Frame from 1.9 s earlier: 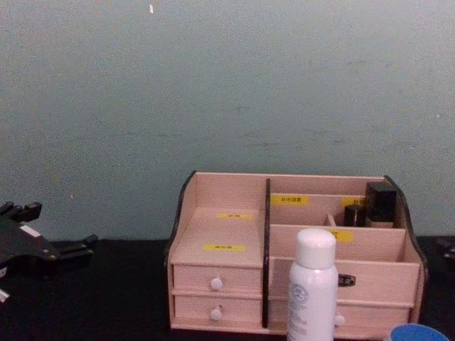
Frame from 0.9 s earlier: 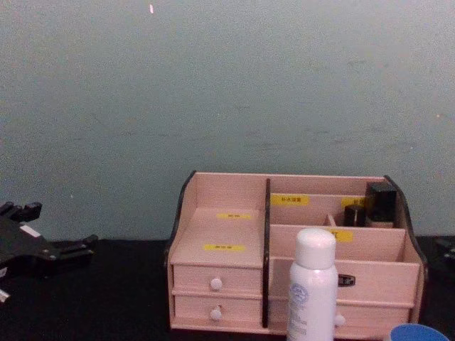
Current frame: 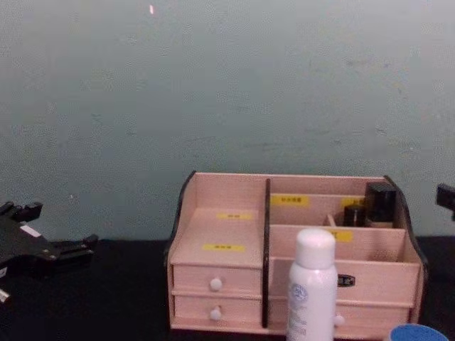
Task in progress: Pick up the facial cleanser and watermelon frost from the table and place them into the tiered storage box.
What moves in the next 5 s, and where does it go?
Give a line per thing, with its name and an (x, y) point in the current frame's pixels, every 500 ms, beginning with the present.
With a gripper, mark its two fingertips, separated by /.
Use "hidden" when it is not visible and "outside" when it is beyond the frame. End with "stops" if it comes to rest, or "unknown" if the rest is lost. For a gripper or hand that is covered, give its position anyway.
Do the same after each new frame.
white spray bottle: (313, 301) (313, 301) (313, 301) (313, 301) (313, 301) (313, 301) (313, 301) (313, 301) (312, 297) (314, 259) (317, 181)
robot's right gripper: (439, 194)/outside (387, 257)/(427, 216) (340, 302)/(378, 258) (307, 310)/(347, 269) (288, 303)/(329, 267) (282, 301)/(324, 267) (283, 301)/(325, 266) (290, 294)/(316, 272) (291, 293)/(316, 272) (293, 252)/(316, 234) (299, 150)/(325, 138)

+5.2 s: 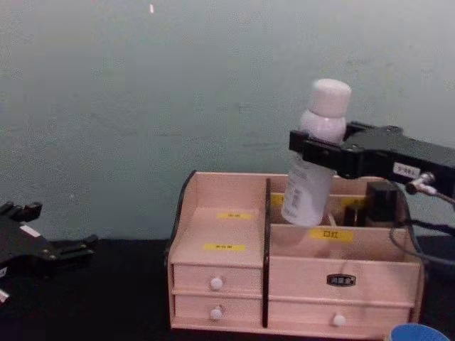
white spray bottle: (316, 153) (310, 153) (312, 168) (313, 185) (314, 192) (311, 199) (309, 202) stops
robot's right gripper: (296, 139)/(322, 128) (292, 142)/(318, 131) (294, 157)/(320, 146) (295, 178)/(319, 166) (296, 183)/(321, 172) (291, 185)/(325, 170) (290, 175)/(333, 156) (320, 133)/(364, 114) (391, 175)/(430, 151) (414, 283)/(445, 248) (408, 333)/(439, 292)

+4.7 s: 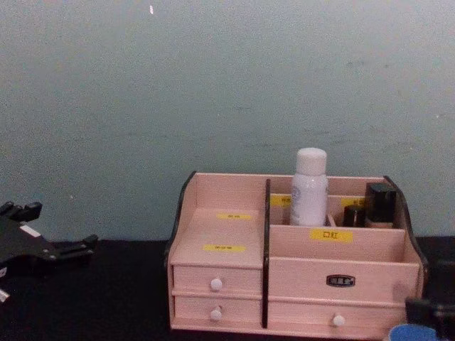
clear jar with blue lid: (416, 340) (416, 340) (416, 340) (416, 340) (416, 340) (416, 340) (416, 340) (416, 340) (416, 340) (412, 337) (390, 313)
robot's right gripper: (411, 311)/(442, 273) outside/(437, 304) outside/(434, 320) outside/(435, 324) outside/(434, 331) outside/(432, 332) outside/(432, 332) outside/(431, 332) outside/(426, 336) outside/(426, 334) (384, 324)/(405, 295)

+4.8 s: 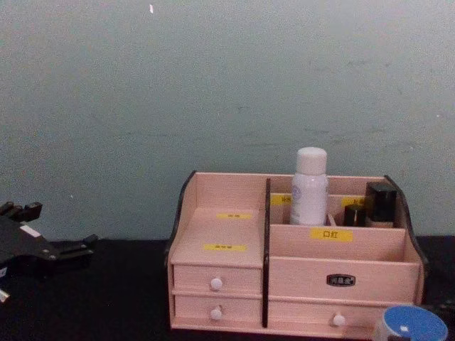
clear jar with blue lid: (409, 335) (360, 281) (310, 226) (269, 197) (239, 198) (225, 209) (222, 214) (222, 215) (221, 218) (219, 221) (219, 221)
robot's right gripper: outside/(418, 316) (353, 281)/(375, 253) (293, 218)/(318, 194) (250, 186)/(277, 167) (221, 193)/(249, 175) (209, 204)/(236, 188) (207, 206)/(235, 192) (208, 206)/(236, 192) (204, 208)/(241, 189) (203, 209)/(242, 189) (220, 185)/(258, 163)

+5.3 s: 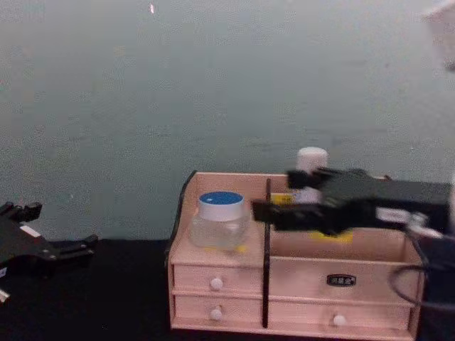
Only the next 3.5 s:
robot's right gripper: (261, 213)/(295, 182) (415, 193)/outside outside outside stops

